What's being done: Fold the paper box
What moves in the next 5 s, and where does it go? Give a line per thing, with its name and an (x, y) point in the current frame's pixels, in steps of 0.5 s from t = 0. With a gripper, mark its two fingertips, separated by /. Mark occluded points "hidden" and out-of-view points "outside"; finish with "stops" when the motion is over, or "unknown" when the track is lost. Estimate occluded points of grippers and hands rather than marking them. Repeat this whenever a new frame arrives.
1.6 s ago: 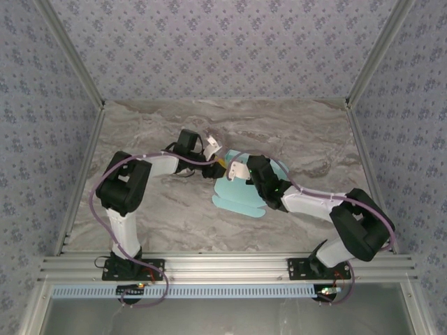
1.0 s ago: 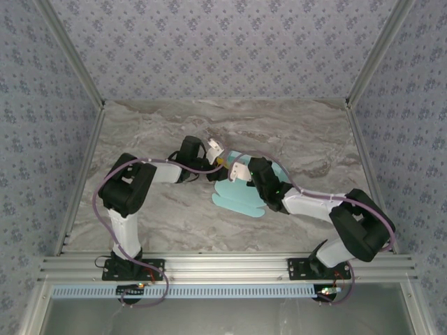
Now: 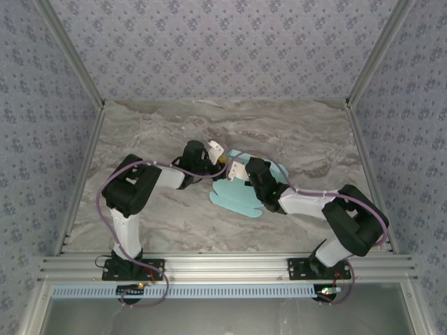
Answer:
light teal paper box: (247, 181) (245, 181) (243, 181) (244, 181) (244, 181) (242, 181) stops
robot's left gripper: (229, 162)/(234, 167) (229, 160)/(233, 163) (229, 159)/(230, 160) (228, 159)/(229, 159) (227, 158)/(229, 159) (227, 158)/(230, 159) (217, 158)/(228, 162) (213, 161)/(226, 166) (215, 163)/(225, 167) (220, 163)/(224, 165) (221, 162)/(227, 163)

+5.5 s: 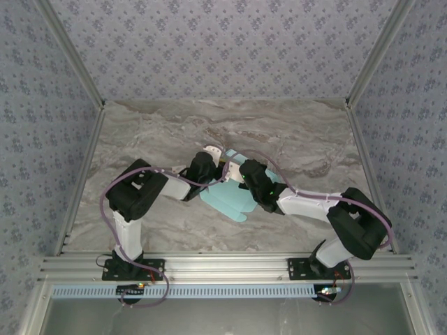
light teal paper box: (240, 183) (240, 183) (241, 183) (239, 184) (235, 186) (232, 188) (230, 186) (230, 186) (229, 191) stops
robot's left gripper: (223, 161)/(227, 162) (224, 161)/(226, 161) (224, 162)/(226, 162) (221, 160)/(230, 162) (217, 158)/(229, 164) (220, 154)/(232, 161) (224, 155)/(230, 158) (223, 155)/(228, 157) (213, 157)/(226, 163) (213, 161)/(227, 168) (213, 167)/(225, 173)

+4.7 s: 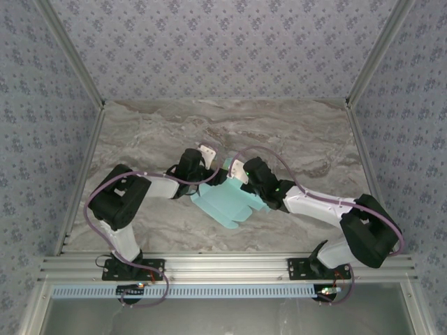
robot's left gripper: (213, 164)/(226, 171) (215, 167)/(227, 173) (220, 168)/(226, 171) (220, 168)/(225, 169) (214, 166)/(226, 170) (218, 163)/(227, 169) (224, 163)/(228, 167) (223, 163)/(225, 165) (220, 162)/(221, 163) (226, 165)/(228, 167) (228, 167)/(231, 169)
robot's right gripper: (247, 170)/(247, 169) (247, 169)/(247, 169) (247, 169)/(247, 168) (244, 168)/(245, 168) (246, 169)/(247, 168) (247, 170)/(248, 170) (247, 170)/(248, 169) (246, 172)/(249, 167) (239, 168)/(249, 156) (241, 151)/(252, 145) (233, 158)/(243, 155)

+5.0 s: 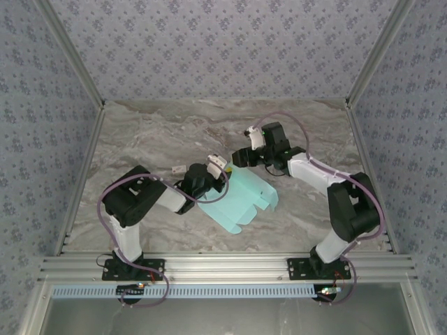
light teal paper box: (237, 196) (237, 196) (238, 197) (238, 197) (237, 197) (236, 197) (234, 194) (230, 185) (226, 184) (224, 183) (223, 181)
robot's left gripper: (228, 167)/(231, 169) (228, 167)/(231, 169) (227, 169)/(230, 171) (227, 169)/(230, 171) (229, 169)/(231, 171) (229, 166)/(232, 169) (230, 167)/(231, 168) (213, 161)/(214, 161) (206, 164)/(207, 164) (205, 162)/(206, 163) (201, 163)/(202, 163)
robot's right gripper: (233, 158)/(243, 155) (230, 161)/(239, 159) (230, 161)/(238, 159) (230, 161)/(238, 159) (232, 160)/(241, 158) (233, 160)/(242, 159) (235, 160)/(244, 158) (254, 147)/(266, 145) (242, 162)/(257, 161) (234, 163)/(247, 163) (233, 158)/(241, 160)

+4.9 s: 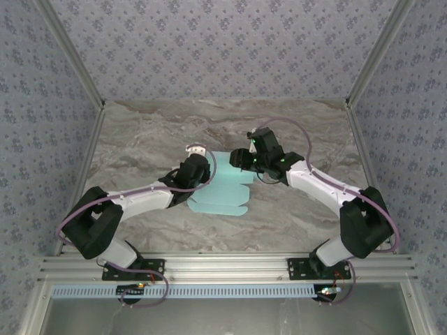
robot's right gripper: (231, 159)/(241, 161) (236, 164)/(246, 166) (246, 184)/(261, 185) (242, 180)/(256, 182) (237, 173)/(251, 175) (231, 179)/(244, 178) (234, 178)/(246, 176) (234, 176)/(246, 174) (229, 177)/(240, 175) (229, 177)/(240, 176) (238, 175)/(250, 171)

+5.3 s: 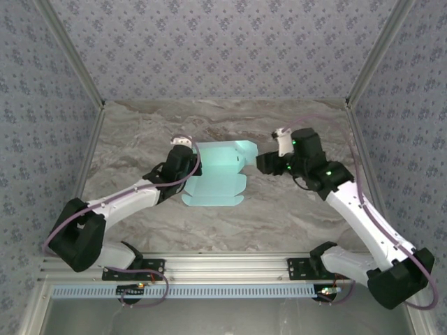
robot's right gripper: (257, 159)/(270, 156) (264, 153)/(273, 152) (251, 158)/(258, 156) (245, 161)/(252, 159) (238, 164)/(245, 161) (235, 163)/(243, 159) (245, 156)/(248, 155) (246, 155)/(248, 154) (245, 156)/(249, 155) (243, 158)/(253, 156) (234, 158)/(252, 155)

